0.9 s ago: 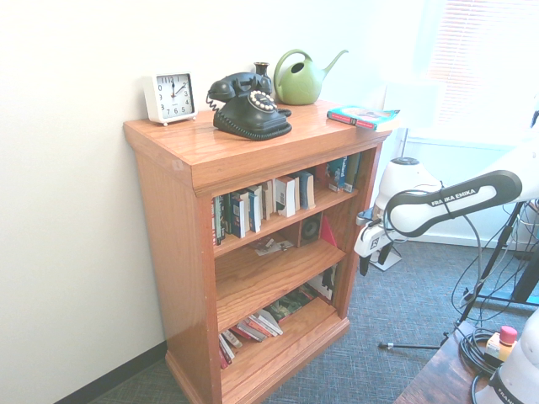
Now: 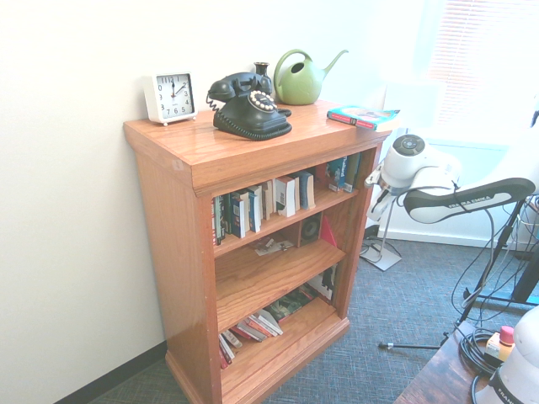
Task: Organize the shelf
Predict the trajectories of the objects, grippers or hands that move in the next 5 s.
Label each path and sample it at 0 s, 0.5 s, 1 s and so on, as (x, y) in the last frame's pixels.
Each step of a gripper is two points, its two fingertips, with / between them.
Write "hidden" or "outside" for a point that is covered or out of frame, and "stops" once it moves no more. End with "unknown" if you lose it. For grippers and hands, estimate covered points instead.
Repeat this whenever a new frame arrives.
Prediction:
teal and red book: (363, 118) (363, 118) (363, 118) (363, 118) (363, 118) (363, 118) (363, 118) (364, 117) (364, 114) (377, 107) (397, 124)
robot gripper: (373, 219)/(385, 205) (389, 191)/(396, 170) (395, 165)/(399, 139) (384, 145)/(387, 120) (374, 138)/(378, 113) (375, 134)/(378, 114) (376, 130)/(379, 118) (376, 126)/(378, 118) (376, 123)/(378, 116) (387, 117)/(391, 110) (405, 133)/(410, 127)

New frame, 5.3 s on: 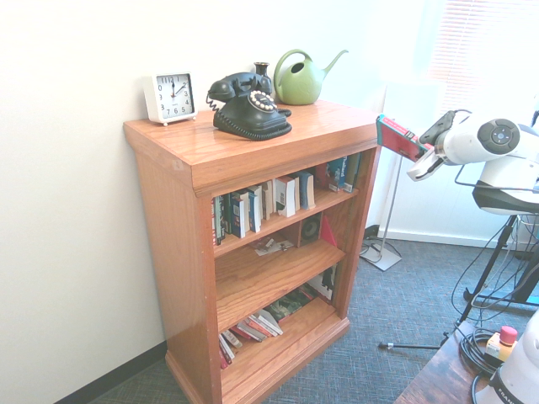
teal and red book: (408, 144) (396, 173) (377, 196) (362, 197) (348, 200) (337, 200) (331, 196) (325, 193) (319, 189) stops
robot gripper: (414, 152)/(420, 147) (401, 182)/(408, 177) (382, 204)/(388, 199) (365, 204)/(372, 199) (351, 205)/(357, 201) (339, 203)/(346, 199) (331, 199)/(338, 195) (324, 194)/(331, 190) (318, 190)/(325, 187) (314, 191)/(326, 185) (309, 193)/(329, 183)

